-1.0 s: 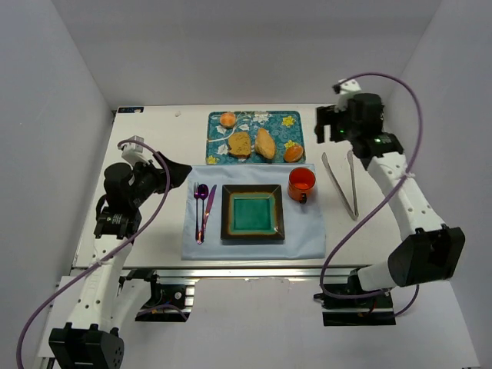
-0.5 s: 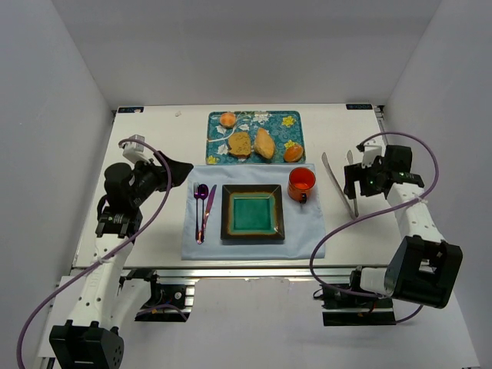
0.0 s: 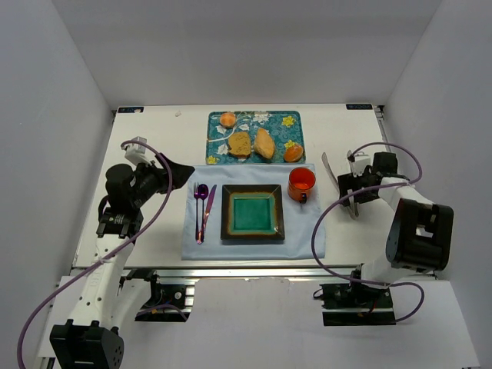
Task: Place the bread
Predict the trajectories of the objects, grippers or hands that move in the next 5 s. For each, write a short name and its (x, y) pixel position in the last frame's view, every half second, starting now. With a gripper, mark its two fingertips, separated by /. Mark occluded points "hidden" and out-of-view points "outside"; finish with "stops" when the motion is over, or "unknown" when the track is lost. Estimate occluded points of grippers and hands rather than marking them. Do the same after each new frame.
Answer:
metal tongs: (344, 184) (339, 183) (341, 178) (336, 155) (285, 132) (249, 153) (257, 156) (257, 156) (258, 159) (256, 154) (268, 178)
slice of bread: (240, 145) (240, 145) (240, 145) (240, 145) (240, 145) (240, 145) (240, 145) (240, 145) (240, 145) (234, 138) (241, 159)
robot's right gripper: (340, 201)/(361, 196) (334, 191)/(352, 186) (339, 190)/(347, 188) (339, 155)/(345, 154) (289, 138)/(297, 134) (254, 163)/(260, 156) (258, 167)/(264, 158) (260, 164)/(265, 155) (264, 166)/(267, 161) (261, 161)/(264, 157) (283, 204)/(285, 199)

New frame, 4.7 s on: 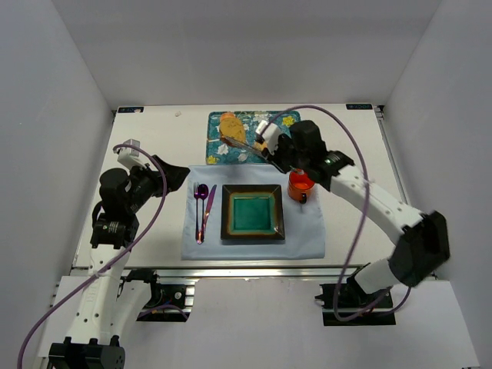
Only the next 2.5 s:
metal tongs: (257, 152) (276, 197) (297, 198) (318, 168) (344, 169) (355, 183)
slice of bread: (232, 131) (247, 180) (254, 200) stops
robot's right gripper: (267, 161)/(270, 157) (290, 217)/(291, 212) (292, 229)/(296, 215) (289, 200)/(294, 192) (362, 172)/(368, 172) (347, 192)/(364, 193)

